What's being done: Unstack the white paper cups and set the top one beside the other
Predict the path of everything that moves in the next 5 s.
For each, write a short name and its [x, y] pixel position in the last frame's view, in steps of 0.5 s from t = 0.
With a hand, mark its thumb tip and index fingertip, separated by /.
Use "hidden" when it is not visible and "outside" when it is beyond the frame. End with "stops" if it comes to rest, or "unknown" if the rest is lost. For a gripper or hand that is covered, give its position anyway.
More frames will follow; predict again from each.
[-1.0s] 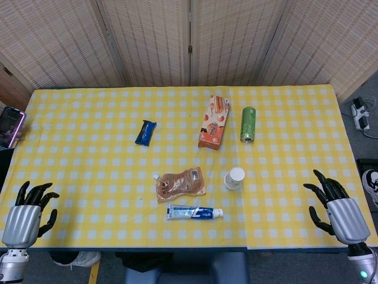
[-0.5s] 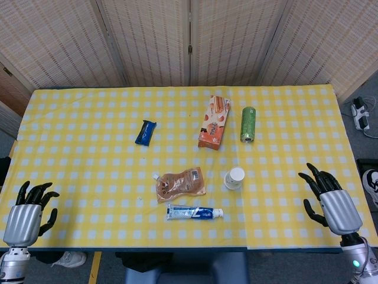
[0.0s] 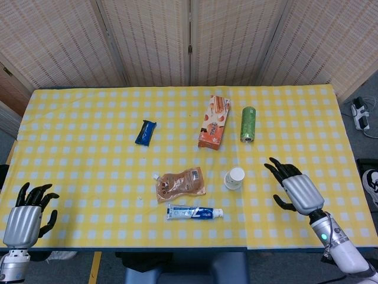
white paper cup: [234, 178] [234, 178] [234, 178] [234, 178] [234, 178] [236, 176] [249, 171] [265, 171] [260, 177] [256, 177] [256, 178]
right robot hand: [275, 196]/[265, 164] [253, 190]/[239, 158] [246, 187]/[234, 161] [242, 184]/[234, 164] [239, 182]/[233, 165] [240, 180]/[234, 164] [255, 178]/[250, 160] [271, 178]/[267, 160] [266, 182]/[262, 166] [262, 182]/[257, 166] [262, 183]/[257, 167]

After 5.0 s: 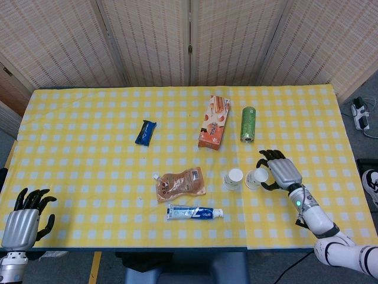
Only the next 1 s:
right robot hand: [262, 183]/[257, 167] [263, 183]/[256, 159] [282, 180]/[279, 151]

